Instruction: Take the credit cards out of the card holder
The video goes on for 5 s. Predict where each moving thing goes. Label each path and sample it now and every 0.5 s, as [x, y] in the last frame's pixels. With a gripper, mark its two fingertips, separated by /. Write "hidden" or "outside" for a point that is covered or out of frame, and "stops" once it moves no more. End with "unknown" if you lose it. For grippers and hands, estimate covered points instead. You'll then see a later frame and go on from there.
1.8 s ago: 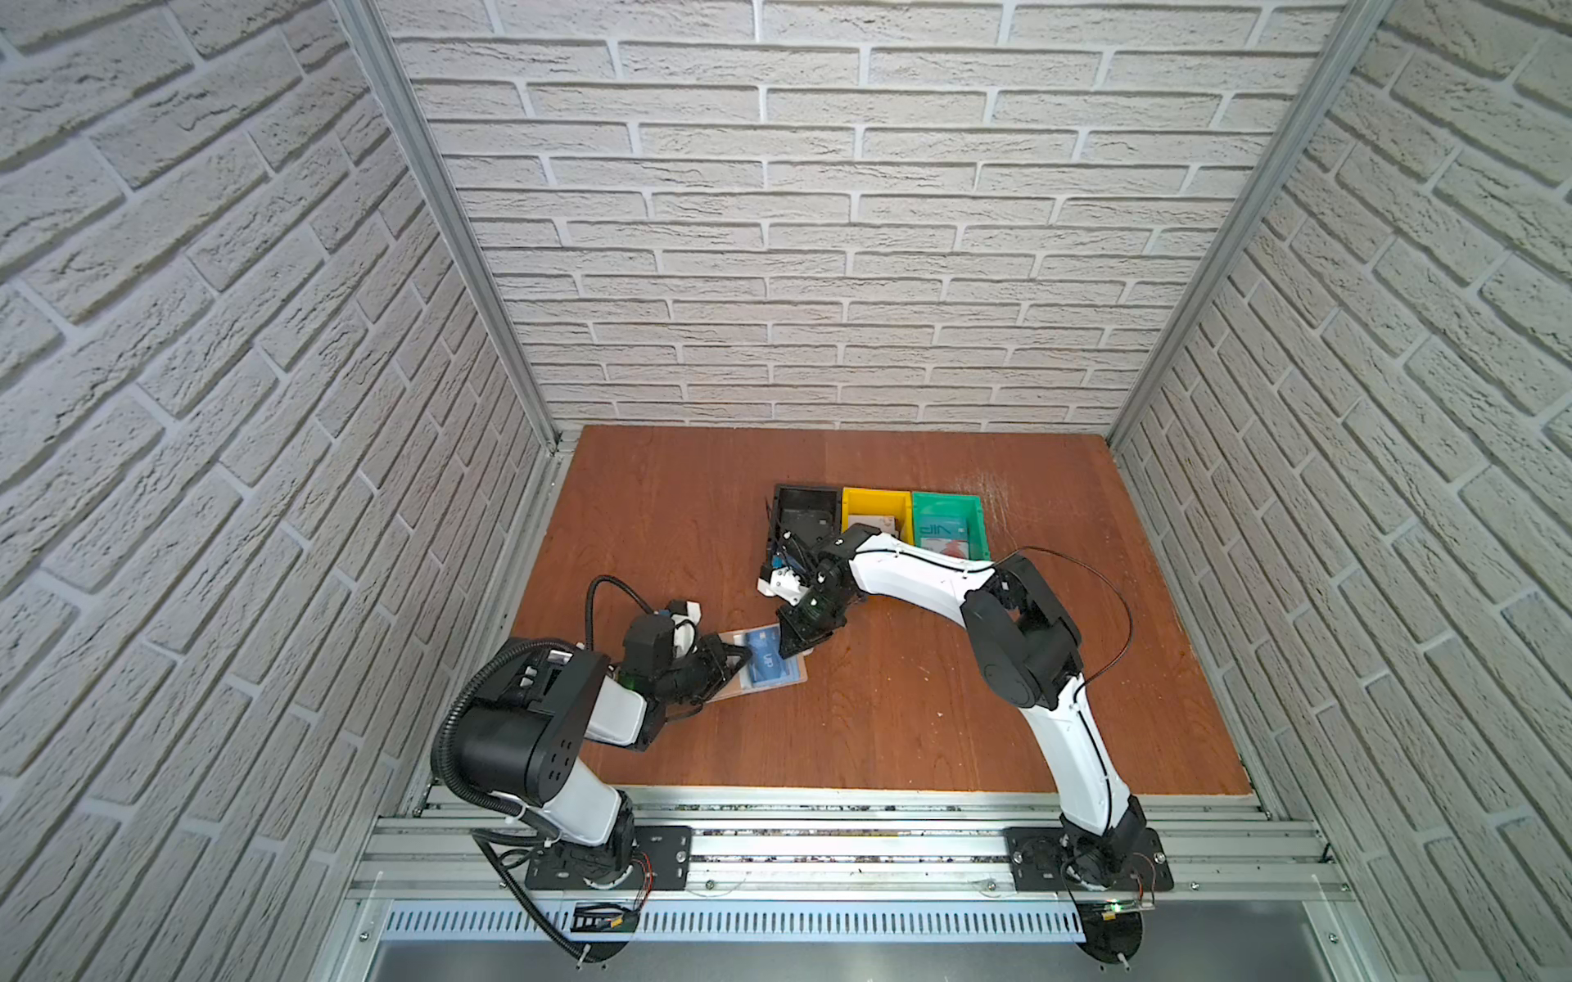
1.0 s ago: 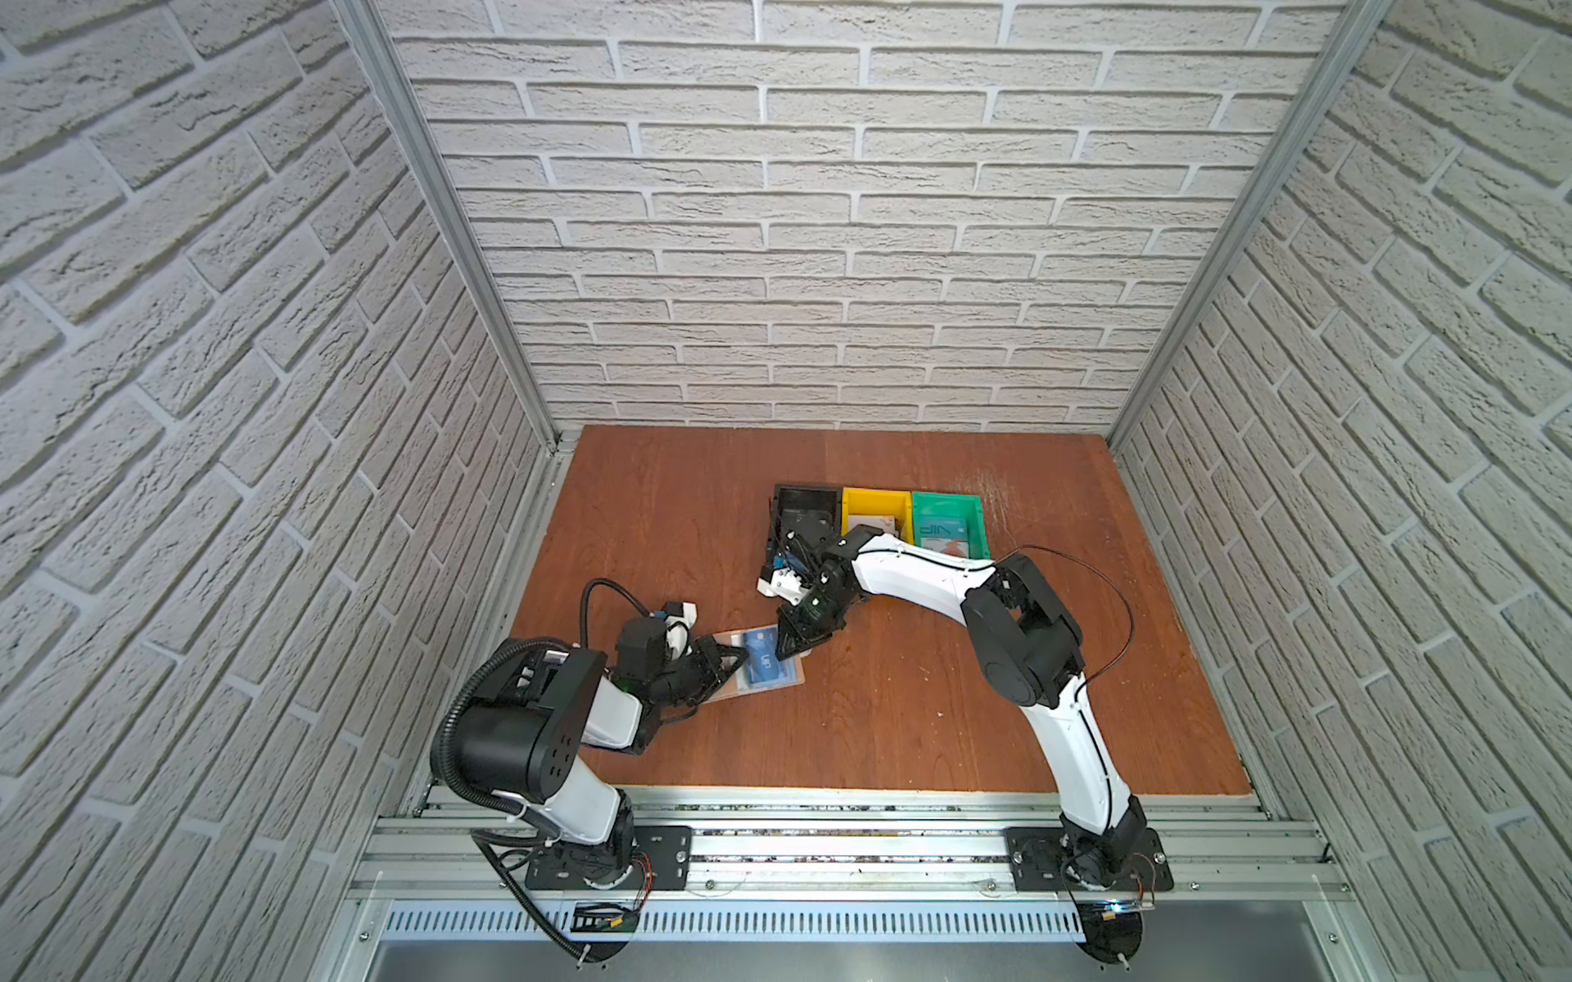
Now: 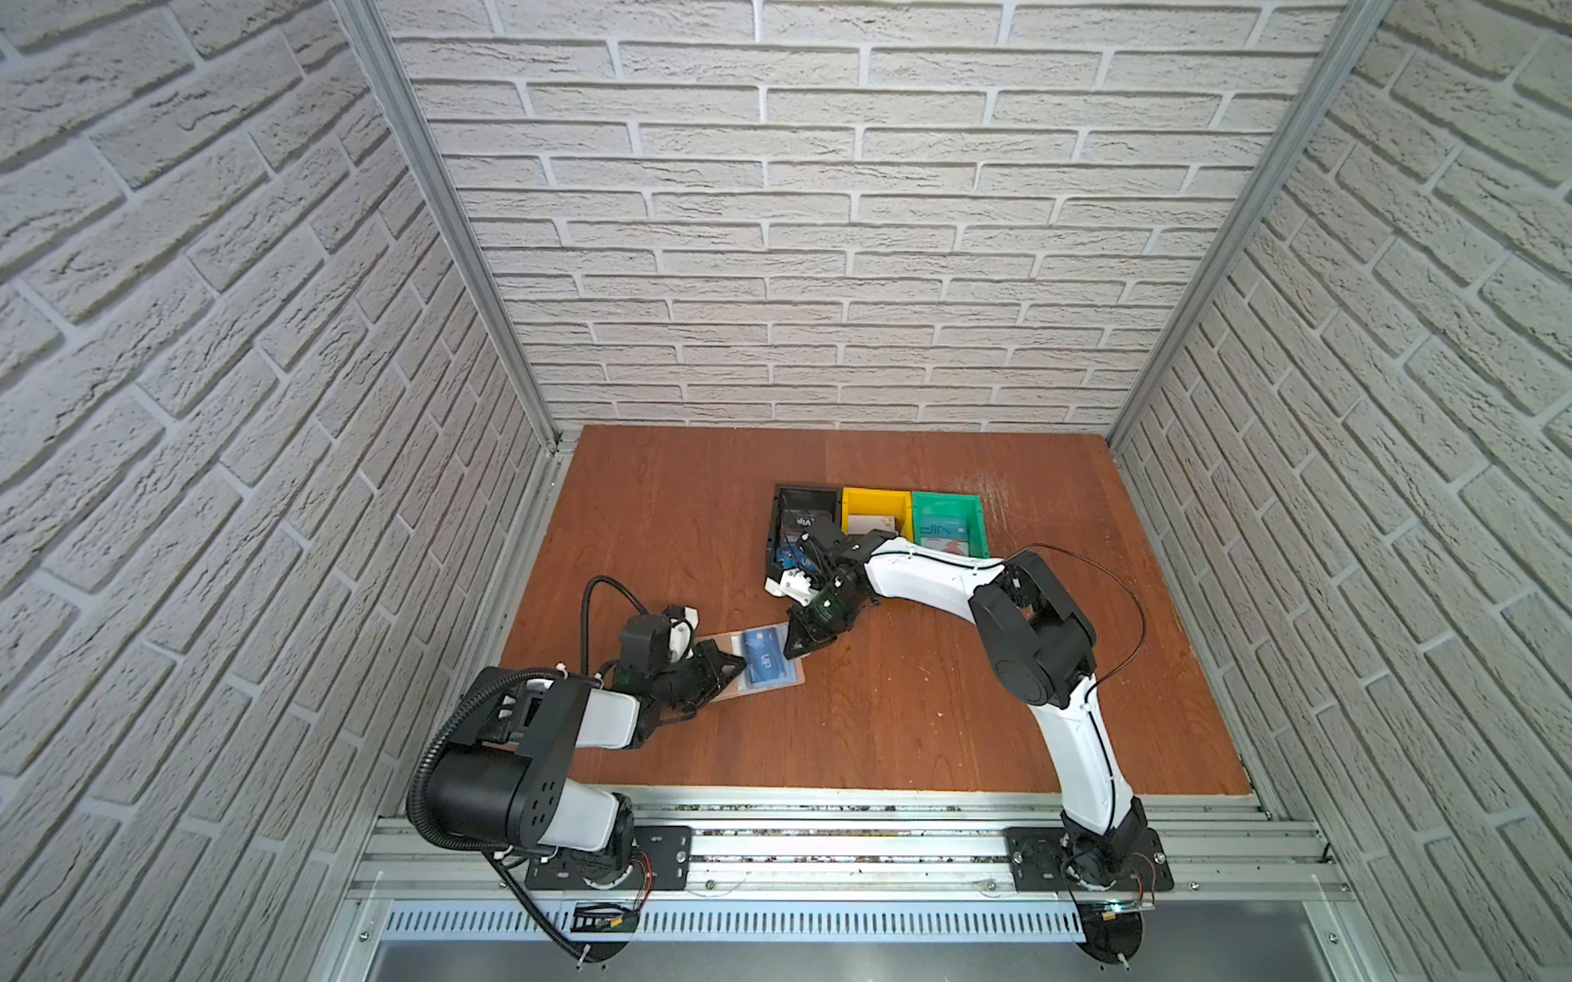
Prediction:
tan card holder: [752, 660] [749, 663] [747, 663] [749, 660] [761, 653] [773, 646] stops
blue credit card: [764, 655] [761, 658] [757, 658] [761, 655] [773, 649] [786, 643] stops
left gripper: [744, 658]/[744, 665] [739, 663]/[739, 670] [725, 668]/[725, 675] [730, 663]/[730, 670] [738, 655]/[738, 662] [747, 647]/[747, 654] [757, 638]/[757, 646] [759, 638]/[759, 645] [762, 634]/[762, 642] stops
right gripper: [786, 653]/[791, 658] [783, 655]/[789, 660] [779, 658]/[783, 663] [791, 653]/[796, 658] [801, 644]/[807, 649] [810, 635]/[816, 639] stops

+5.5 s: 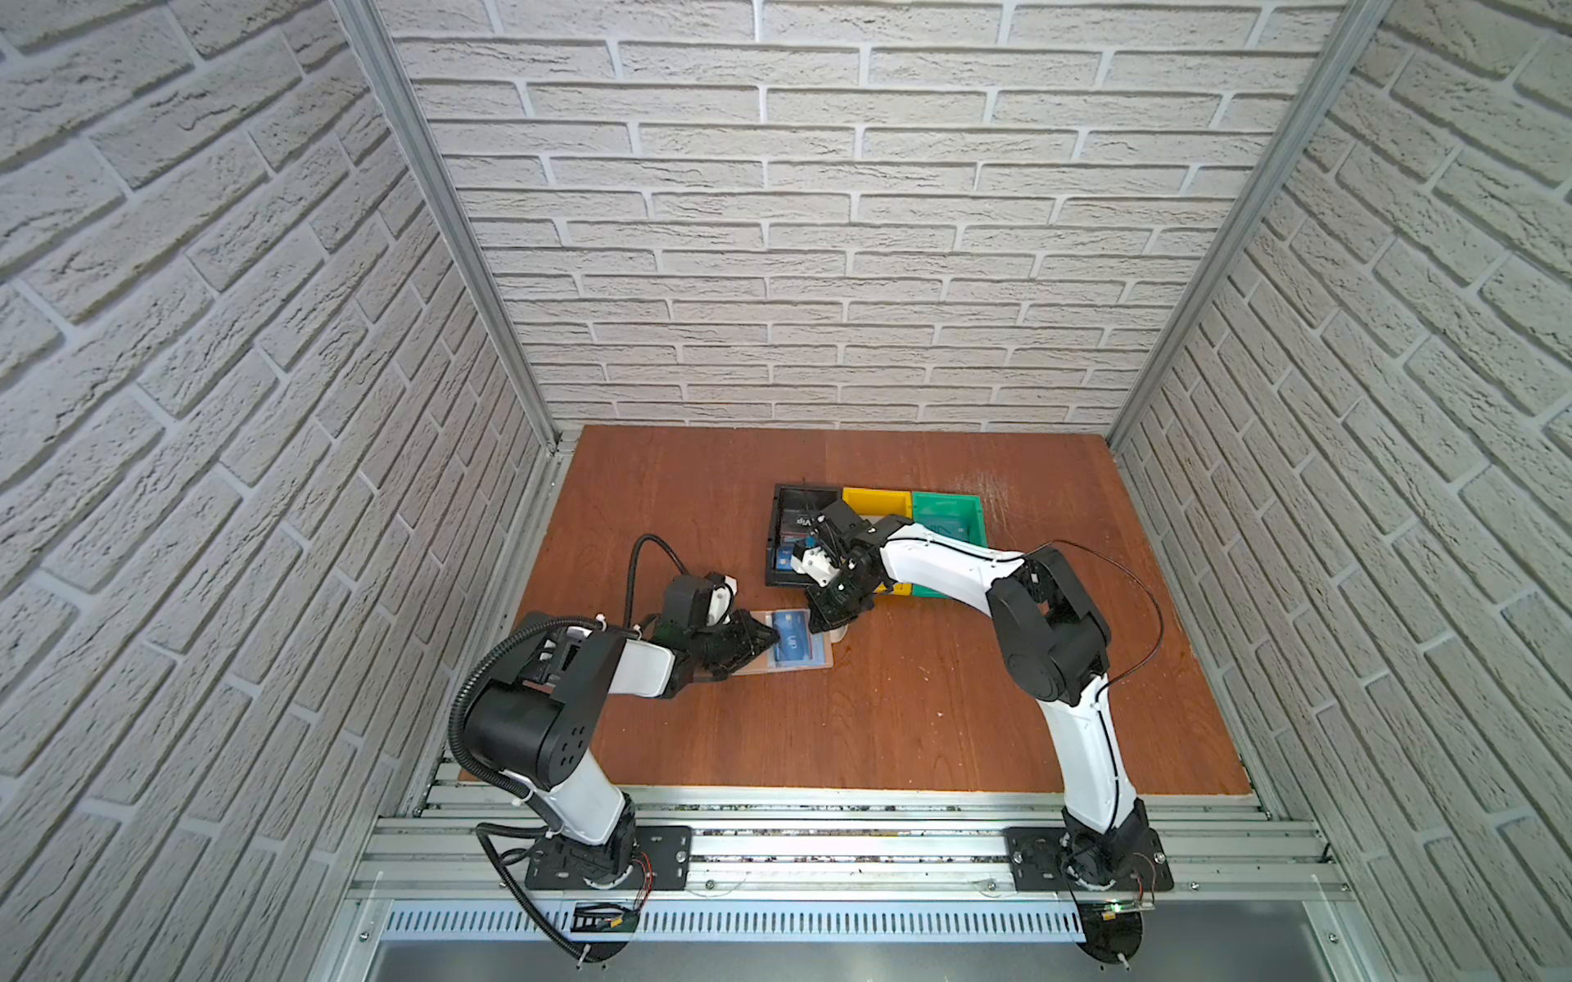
blue credit card: [791, 638] [791, 638] [791, 638] [787, 640] [771, 644] [749, 645] [744, 625] [769, 584] stops
left gripper: [774, 631]/[774, 638] [779, 628]/[779, 638] [779, 628]/[779, 638] [773, 636]/[773, 640] [759, 641]/[759, 646] [739, 641]/[739, 646] [734, 623]/[734, 628] [757, 584]/[757, 589] [757, 584]/[757, 589] [759, 584]/[757, 599] [761, 591]/[758, 608]
right gripper: [811, 628]/[818, 631] [811, 628]/[818, 631] [811, 628]/[818, 631] [810, 629]/[817, 632] [808, 631]/[816, 633] [805, 628]/[812, 631] [790, 611]/[798, 619] [786, 587]/[796, 609] [779, 584]/[786, 606] [781, 587]/[783, 592] [785, 576]/[788, 581]

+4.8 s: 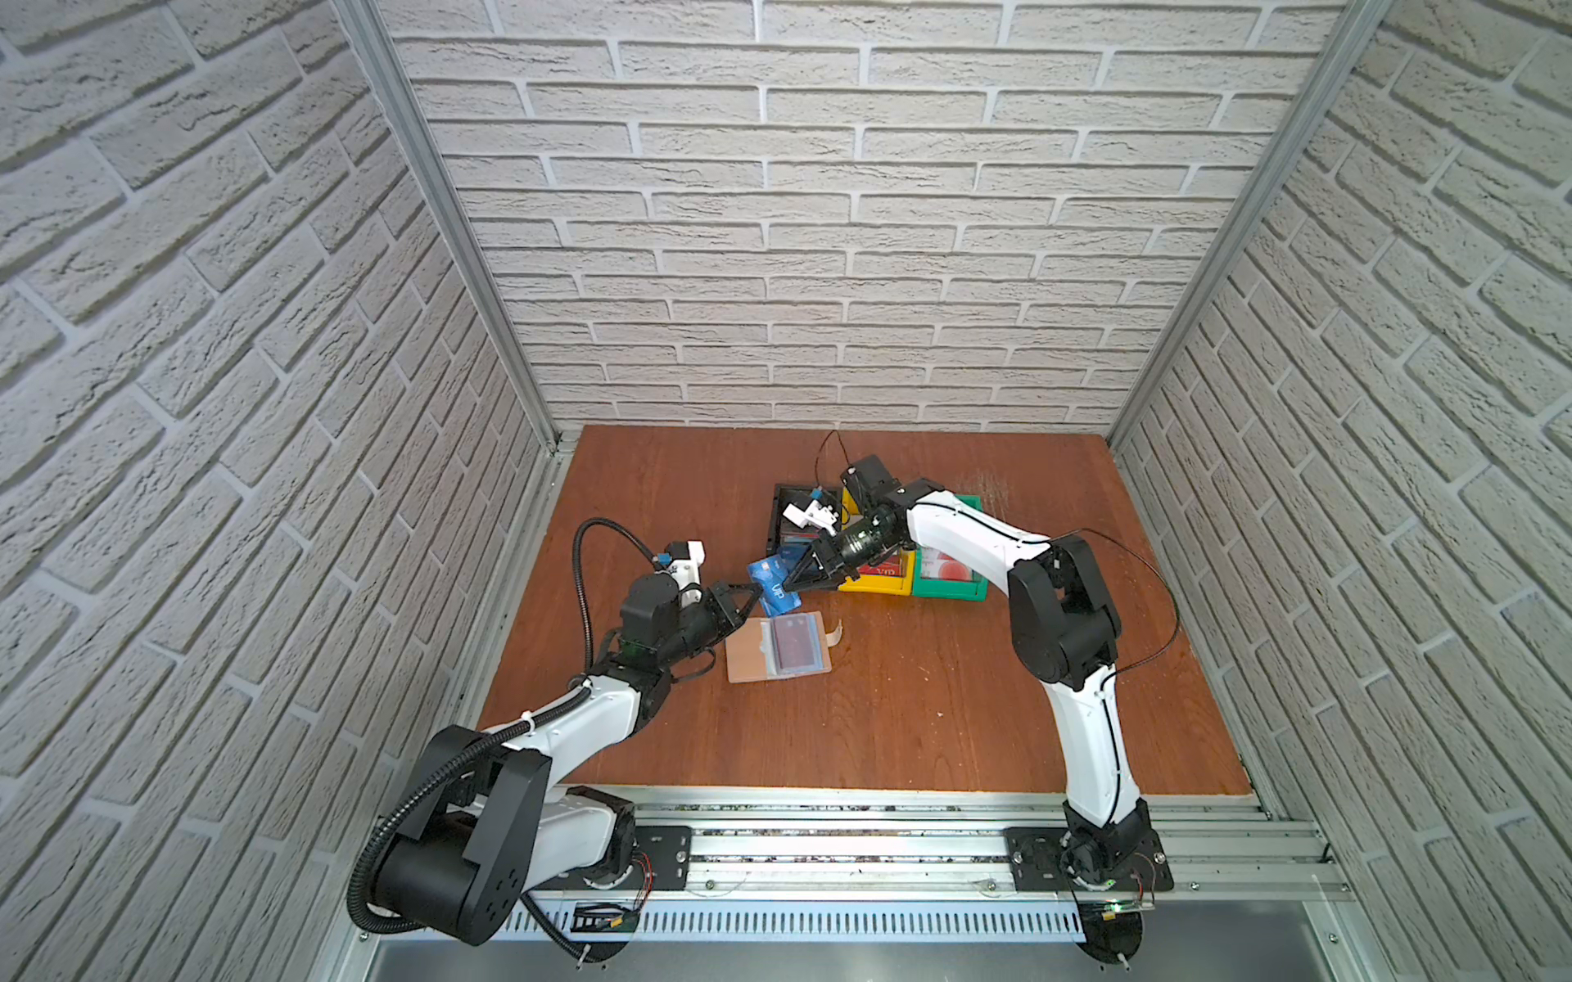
blue credit card: [776, 584] [773, 568] [802, 545] [818, 543] [805, 549] stops
left gripper: [757, 584]/[754, 601] [768, 605]/[766, 622] [761, 626]/[759, 639] [757, 633]/[757, 643] [757, 633]/[757, 643] [754, 633]/[754, 643] [752, 636]/[752, 645] [751, 636]/[751, 646] [741, 644]/[741, 651] [735, 656]/[735, 664] [734, 658]/[734, 665]
right gripper: [786, 582]/[789, 587] [785, 563]/[788, 568] [811, 540]/[817, 545] [826, 540]/[833, 545] [815, 544]/[822, 549] [813, 549]/[820, 554] [809, 554]/[822, 559] [806, 549]/[823, 555] [806, 580]/[825, 592] [810, 631]/[823, 642] [808, 638]/[821, 646]

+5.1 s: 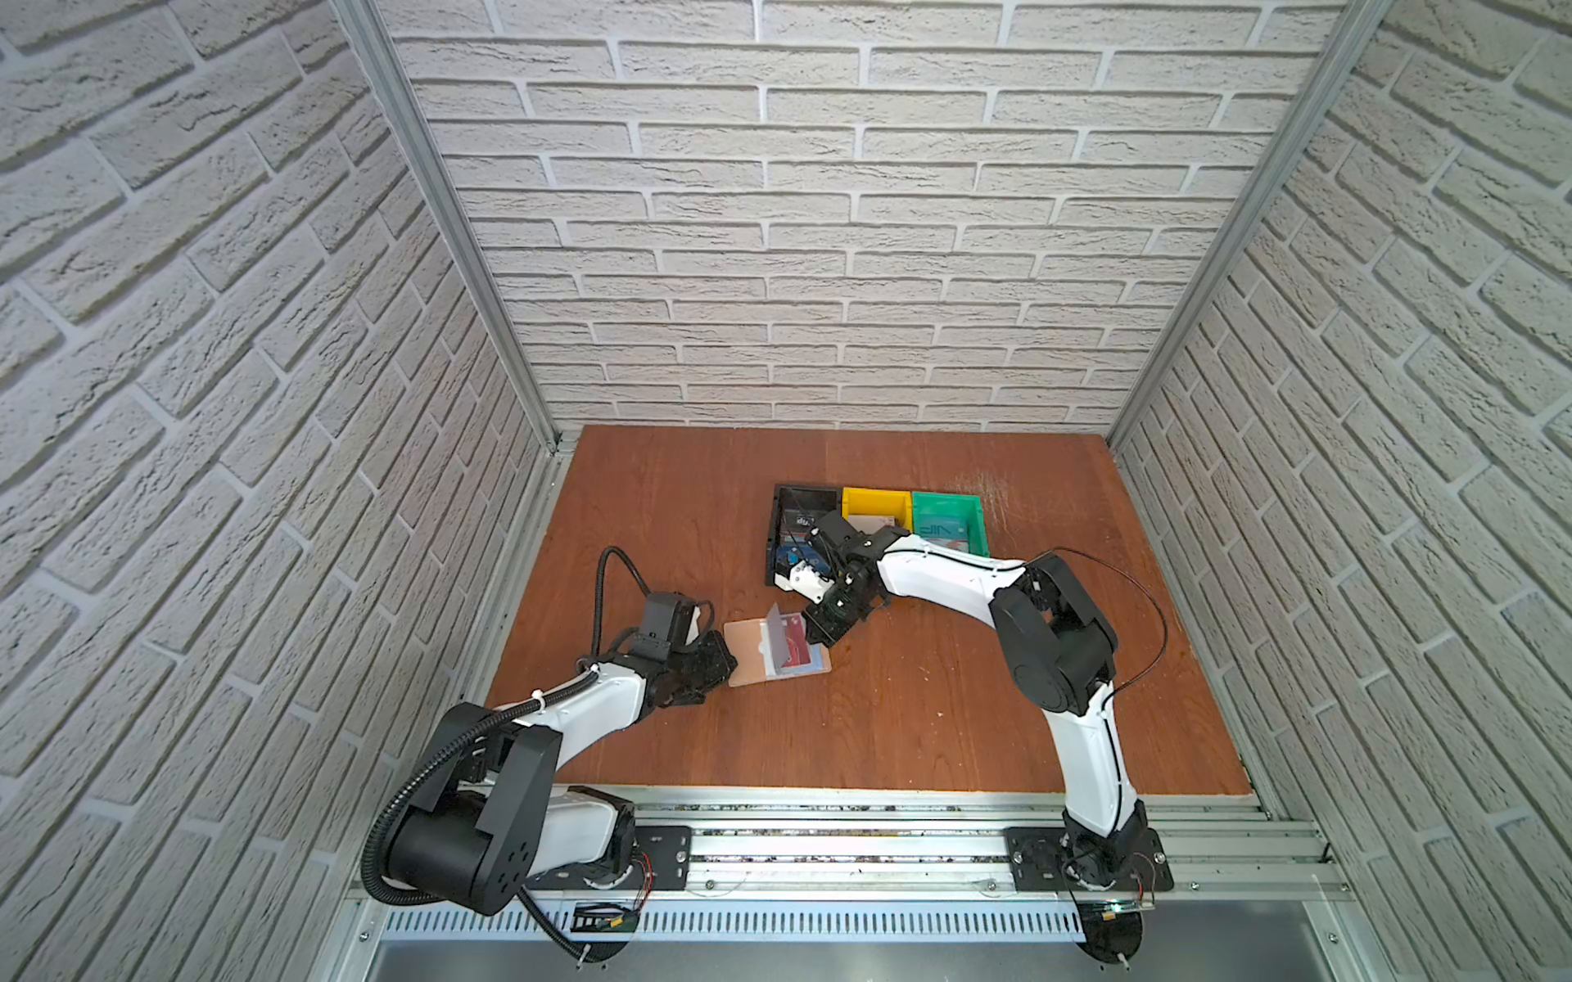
left gripper: [734, 658]/[734, 665] [739, 636]/[737, 646] [742, 619]/[739, 628] [730, 624]/[727, 633] [747, 641]/[744, 648] [753, 635]/[752, 644] [758, 633]/[758, 643] stops
right gripper: [808, 638]/[820, 646] [798, 636]/[813, 648] [789, 646]/[806, 655] [744, 655]/[757, 660] [781, 638]/[796, 643] [802, 636]/[810, 641] stops

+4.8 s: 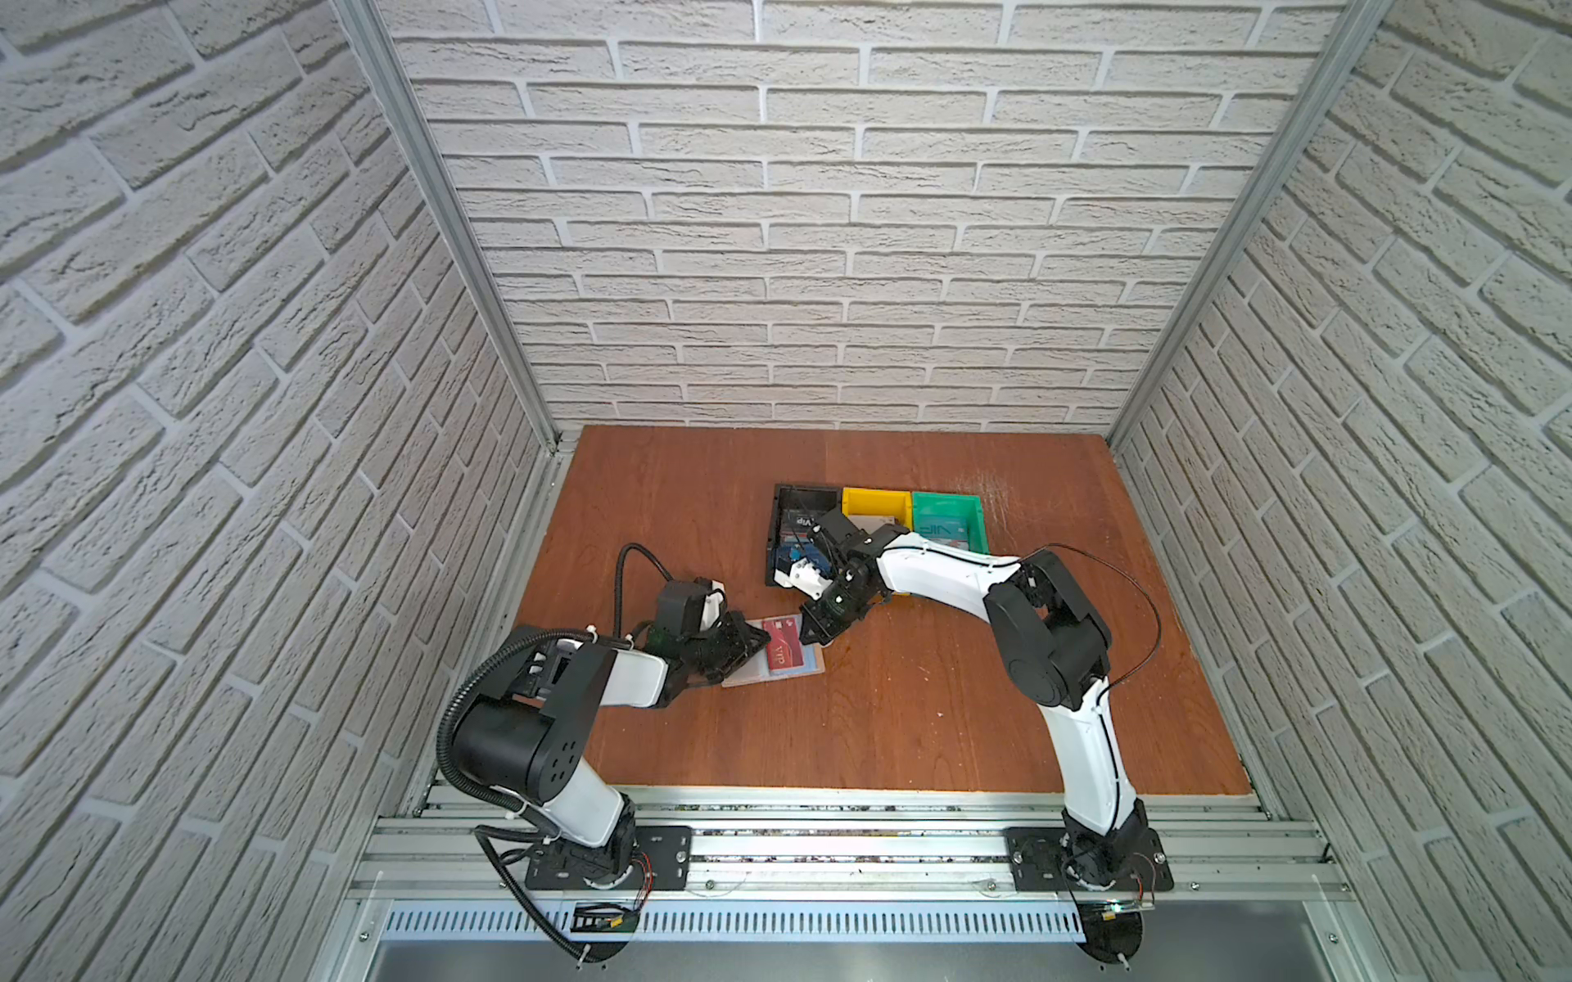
left gripper: [769, 633]/[766, 643] [765, 637]/[764, 645] [759, 641]/[759, 646] stops

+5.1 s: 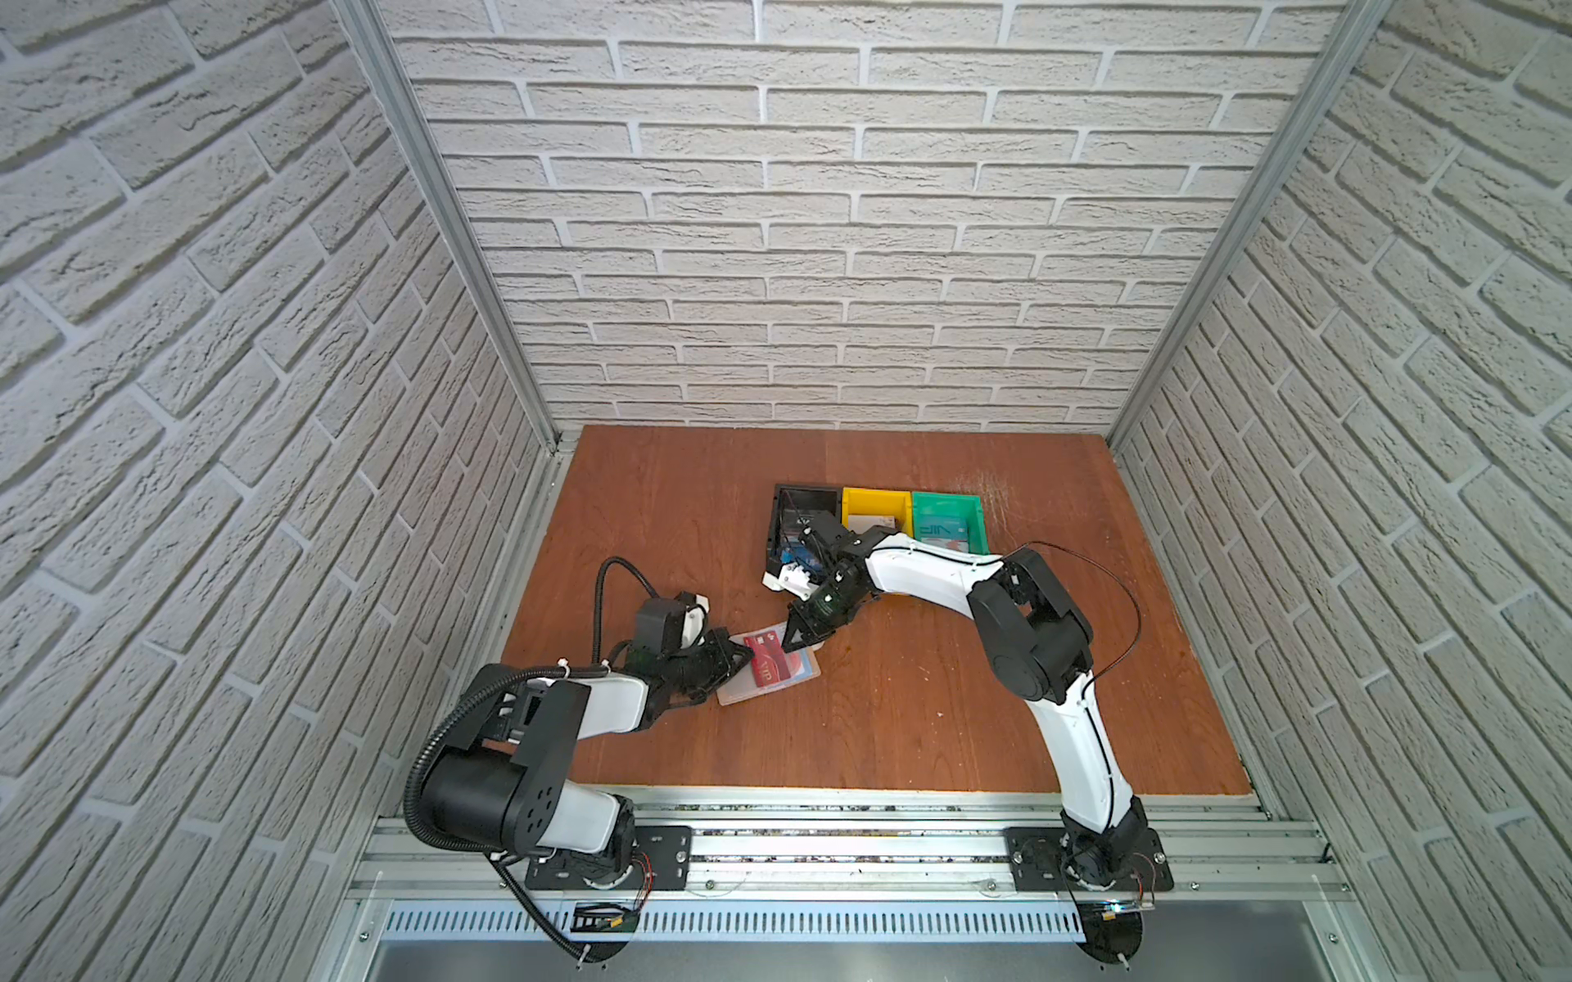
red credit card: [769, 658] [752, 666] [720, 680] [734, 631] [752, 609] [753, 607] [755, 604] [763, 600] [804, 586] [860, 560] [874, 547]
left gripper: [752, 651]/[752, 655] [735, 658]/[735, 663] [703, 670]/[703, 675] [720, 626]/[720, 631] [737, 604]/[737, 609] [739, 601]/[739, 605] [740, 597]/[739, 607] [746, 600]/[743, 617] [754, 617]/[749, 628] stops
right gripper: [783, 648]/[789, 651] [783, 646]/[789, 648] [781, 646]/[789, 648] [779, 606]/[789, 614] [769, 601]/[779, 619] [764, 601]/[774, 617] [763, 601]/[769, 612] [773, 597]/[776, 602] [813, 583]/[819, 588] [867, 555]/[875, 560] [881, 543]/[888, 547]

